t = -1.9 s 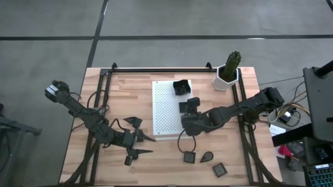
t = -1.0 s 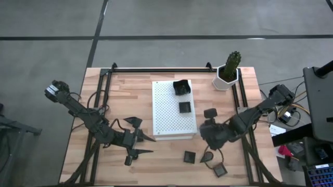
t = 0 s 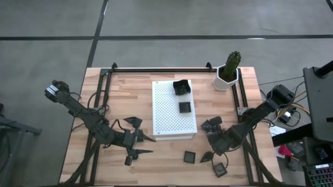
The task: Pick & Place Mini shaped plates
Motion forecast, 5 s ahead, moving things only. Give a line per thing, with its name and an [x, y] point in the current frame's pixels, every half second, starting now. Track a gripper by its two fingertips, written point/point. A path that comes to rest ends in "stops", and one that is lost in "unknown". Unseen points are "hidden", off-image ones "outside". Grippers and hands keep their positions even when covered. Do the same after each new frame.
black square mini plate: [208, 126] [208, 126] [208, 126] [208, 126] [208, 125] [207, 125] [207, 125] [208, 123] [209, 122] [207, 116] [199, 106]
robot's right gripper: [212, 133]/[211, 131] [210, 132]/[210, 130] [210, 131]/[210, 129] [210, 130]/[210, 128] [209, 128]/[209, 128] [206, 130]/[206, 130] [208, 128]/[208, 128] [209, 127]/[209, 127] [210, 125]/[210, 125] [208, 120]/[208, 120] [200, 111]/[200, 111]

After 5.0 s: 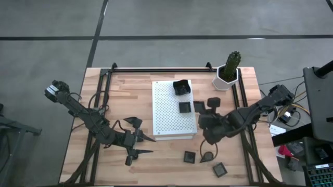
black square mini plate: [199, 106] [190, 107] [186, 107] stops
robot's right gripper: [200, 111]/[200, 111] [190, 111]/[190, 111] [186, 112]/[186, 112] [186, 110]/[186, 110] [186, 111]/[186, 110] [185, 113]/[185, 110] [186, 126]/[187, 124] [189, 145]/[189, 143] [191, 156]/[191, 155] [190, 165]/[190, 161] [190, 166]/[190, 163]

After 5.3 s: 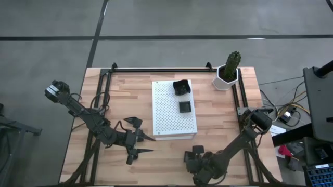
black square mini plate: [189, 157] [189, 157] [189, 157] [189, 157] [188, 157] [185, 152] [185, 140] [186, 122] [185, 111] [185, 107] [185, 106]
robot's right gripper: [190, 165]/[190, 162] [190, 164]/[190, 160] [190, 163]/[190, 161] [191, 162]/[191, 160] [191, 161]/[191, 161] [187, 159]/[187, 159] [188, 145]/[188, 145] [189, 125]/[189, 125] [190, 111]/[190, 110] [187, 110]/[187, 110] [187, 110]/[187, 110]

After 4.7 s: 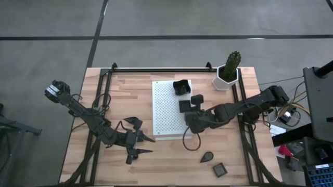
black square mini plate: [138, 137] [138, 137] [138, 137] [138, 137] [138, 137] [138, 137] [138, 137] [138, 137] [138, 137] [140, 139] [146, 151]
robot's left gripper: [155, 142]/[153, 151] [155, 142]/[153, 151] [155, 142]/[153, 151] [155, 142]/[153, 151] [153, 147]/[150, 155] [141, 147]/[139, 154] [138, 142]/[138, 148] [138, 140]/[138, 146] [138, 140]/[138, 144] [138, 144]/[138, 144] [142, 153]/[142, 153]
robot's right gripper: [187, 109]/[187, 109] [187, 109]/[187, 109] [187, 110]/[187, 108] [187, 117]/[187, 116] [188, 145]/[188, 145] [187, 152]/[187, 152] [184, 154]/[184, 154] stops

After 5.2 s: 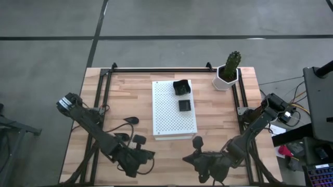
black square mini plate: [148, 155] [159, 162] [163, 162] [165, 161] [166, 161] [166, 161] [167, 159] [171, 148] [178, 134] [182, 116] [184, 108]
robot's left gripper: [146, 159]/[146, 159] [156, 166]/[156, 166] [160, 167]/[160, 167] [161, 165]/[161, 165] [162, 165]/[162, 165] [163, 164]/[163, 164] [165, 158]/[164, 164] [167, 154]/[165, 164] [162, 155]/[159, 165] [157, 160]/[154, 169] [156, 161]/[153, 170]
robot's right gripper: [183, 159]/[183, 158] [178, 166]/[177, 162] [172, 166]/[171, 162] [170, 166]/[168, 162] [169, 165]/[169, 163] [169, 165]/[169, 165] [170, 163]/[170, 163] [173, 155]/[173, 155] [181, 138]/[181, 138] [185, 119]/[185, 119] [186, 111]/[186, 111]

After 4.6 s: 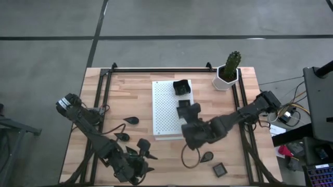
black square mini plate: [183, 112] [184, 107] stops
robot's left gripper: [157, 160]/[154, 169] [156, 161]/[153, 170] [156, 161]/[153, 171] [156, 161]/[153, 170] [156, 161]/[153, 170] [156, 160]/[153, 170] [157, 160]/[154, 170] [158, 160]/[155, 170] [161, 158]/[158, 168] [164, 155]/[162, 165] [165, 154]/[163, 164]
robot's right gripper: [185, 116]/[185, 116] [187, 110]/[187, 110] [185, 108]/[185, 108] [186, 109]/[186, 108] [185, 109]/[185, 107] [186, 122]/[186, 119] [197, 149]/[197, 147] [215, 171]/[214, 169] [220, 174]/[219, 172] [226, 173]/[226, 171] [227, 173]/[226, 171]

